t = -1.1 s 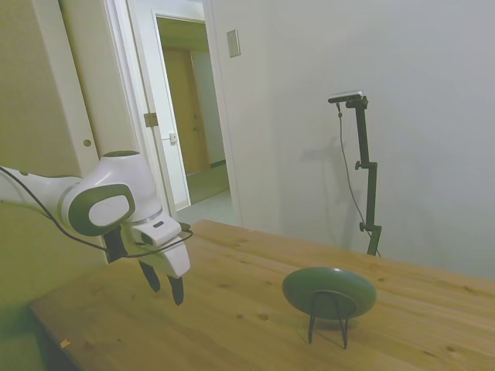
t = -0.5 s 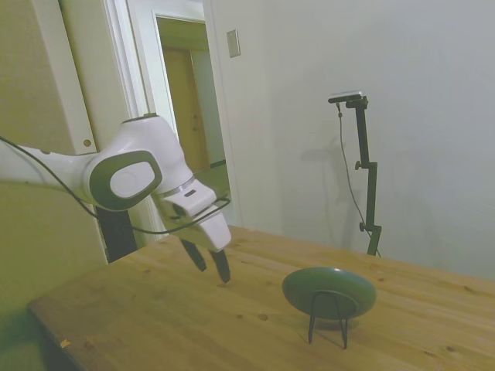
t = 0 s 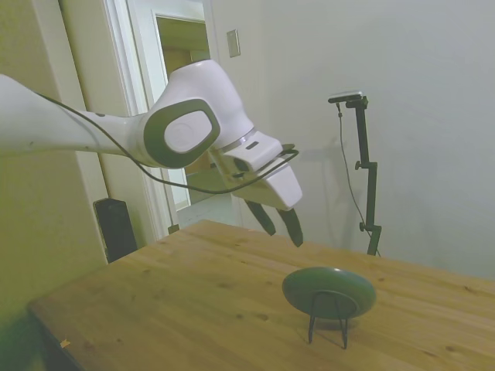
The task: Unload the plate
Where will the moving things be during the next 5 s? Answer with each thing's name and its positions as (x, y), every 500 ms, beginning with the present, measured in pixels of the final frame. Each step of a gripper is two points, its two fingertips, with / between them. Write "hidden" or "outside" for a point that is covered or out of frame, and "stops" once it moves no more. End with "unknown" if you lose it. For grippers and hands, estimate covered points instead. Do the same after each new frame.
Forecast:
green plate: (329, 293) (329, 293) (329, 293) (329, 293) (329, 293) (329, 293) (329, 292) (328, 291) (327, 291) (304, 274) (302, 255)
black wire plate stand: (328, 318) (328, 318) (328, 318) (328, 318) (328, 318) (328, 318) (327, 317) (326, 315) (326, 314) (301, 299) (300, 298)
gripper: (296, 243)/(271, 233) (315, 241)/(291, 230) (348, 246)/(327, 234) (333, 244)/(315, 231) (322, 260)/(307, 245) (328, 274)/(313, 259) (327, 280)/(312, 265) (321, 283)/(308, 269) (316, 280)/(308, 272) (312, 275)/(312, 274) (308, 249)/(308, 249)

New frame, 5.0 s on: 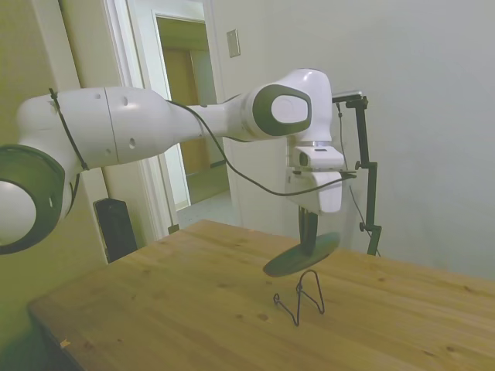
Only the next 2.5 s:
green plate: (302, 255) (265, 214) (249, 227) (254, 247) (261, 257) (264, 260)
gripper: (308, 249)/(308, 249) (273, 213)/(273, 213) (265, 238)/(265, 238) (271, 261)/(271, 261) (275, 268)/(275, 268) (279, 266)/(278, 264)

